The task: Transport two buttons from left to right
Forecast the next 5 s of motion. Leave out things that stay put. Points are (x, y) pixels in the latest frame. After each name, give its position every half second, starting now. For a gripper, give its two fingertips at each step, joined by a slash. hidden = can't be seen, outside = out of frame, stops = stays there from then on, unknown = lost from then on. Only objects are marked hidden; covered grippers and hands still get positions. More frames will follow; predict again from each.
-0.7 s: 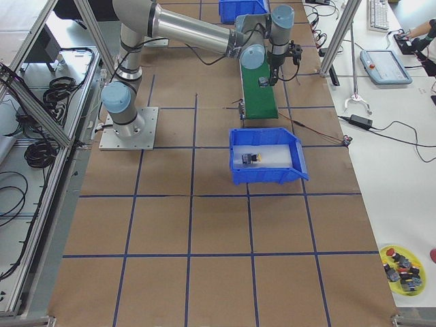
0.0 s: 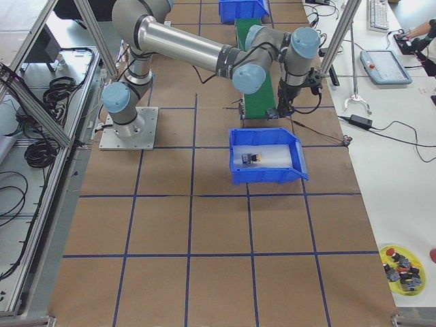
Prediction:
black push button with red cap: (275, 114) (275, 129) (275, 143) (274, 152) (272, 155) stops
robot's right gripper: (280, 115)/(282, 123) (278, 144)/(279, 152) (280, 148)/(280, 156) (279, 149)/(280, 156) (276, 151)/(276, 158) (275, 152)/(276, 159) (276, 148)/(277, 161) (279, 139)/(281, 154) (285, 113)/(290, 131) (280, 75)/(286, 90) (259, 45)/(262, 59)

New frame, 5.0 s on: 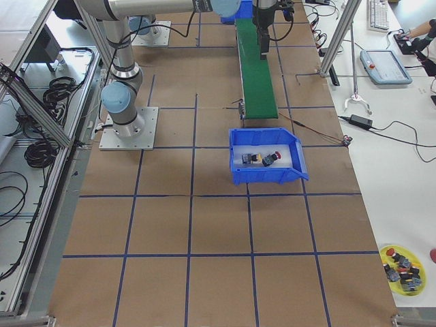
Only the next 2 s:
robot's right gripper: (260, 46)/(263, 59) (242, 41)/(243, 55) (230, 44)/(229, 57) stops

